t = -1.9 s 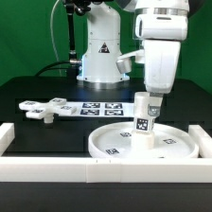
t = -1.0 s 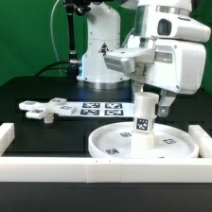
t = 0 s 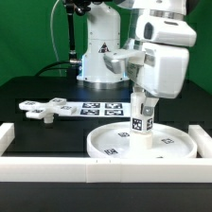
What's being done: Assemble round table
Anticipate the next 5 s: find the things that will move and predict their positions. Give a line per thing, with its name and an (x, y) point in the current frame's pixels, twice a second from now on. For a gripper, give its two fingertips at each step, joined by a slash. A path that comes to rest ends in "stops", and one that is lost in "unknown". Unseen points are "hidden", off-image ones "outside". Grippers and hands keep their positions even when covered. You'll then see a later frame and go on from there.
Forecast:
gripper: (146, 114)/(139, 108) (143, 113)/(148, 109) (137, 112)/(152, 109) (134, 111)/(156, 111) (133, 111)/(156, 112) (136, 109)/(155, 113) (138, 110)/(150, 115) (138, 109)/(165, 115) (131, 111)/(167, 112) (128, 112)/(164, 109) (132, 115)/(160, 108)

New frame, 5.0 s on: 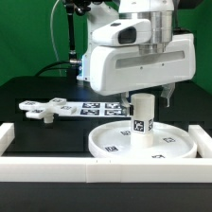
gripper: (132, 115)/(160, 108) (139, 116)/(155, 106) (146, 117)/(149, 105) (153, 119)/(141, 107) (150, 119)/(131, 107) (145, 117)/(134, 110) (140, 116)/(143, 109) (136, 115)/(147, 110) (133, 113)/(154, 111) (134, 111)/(156, 112) (137, 110)/(156, 114)

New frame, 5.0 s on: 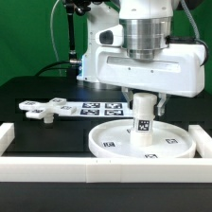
gripper: (137, 110)/(156, 114) (141, 110)/(155, 115) (145, 110)/(151, 116) (149, 111)/(146, 117) (146, 110)/(151, 118) (139, 111)/(164, 116) (135, 113)/(167, 113) (132, 113)/(168, 111) (129, 115)/(161, 110) (136, 117)/(157, 109) (138, 116)/(151, 109)

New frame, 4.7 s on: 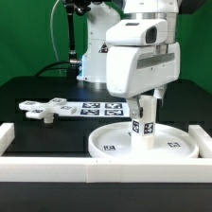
gripper: (138, 117)/(156, 109) (139, 115)/(149, 110) (137, 115)/(152, 110) (133, 114)/(155, 112) (124, 103)/(157, 100) (107, 93)/(139, 90) (71, 96)/(99, 93) (64, 96)/(93, 93) (39, 96)/(69, 93) (35, 98)/(66, 96) (35, 99)/(65, 97)

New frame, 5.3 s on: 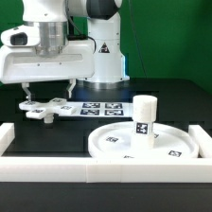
white cross-shaped table base: (48, 109) (48, 109) (48, 109) (48, 109) (48, 109) (51, 107) (86, 85) (116, 72) (128, 74) (145, 77) (145, 82)
gripper: (33, 101)/(62, 99) (32, 106)/(60, 103) (31, 108)/(60, 105) (32, 110)/(60, 107) (33, 111)/(59, 108) (40, 108)/(60, 106) (80, 83)/(101, 81) (105, 72)/(129, 70) (117, 70)/(142, 68) (132, 77)/(156, 75) (132, 81)/(156, 80)

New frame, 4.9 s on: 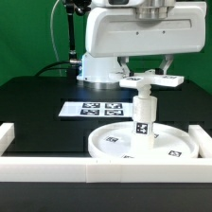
white cross-shaped table base: (146, 81) (144, 86) (146, 90) (146, 90) (147, 91) (147, 91) (147, 91) (147, 92) (146, 92) (145, 92) (145, 92)
gripper: (133, 80)/(156, 78) (131, 86)/(154, 84) (134, 91)/(157, 89) (133, 91)/(157, 89) (133, 91)/(157, 89) (134, 89)/(159, 91) (137, 89)/(157, 92) (141, 88)/(152, 94) (145, 88)/(148, 94) (148, 87)/(145, 94) (153, 71)/(150, 78)

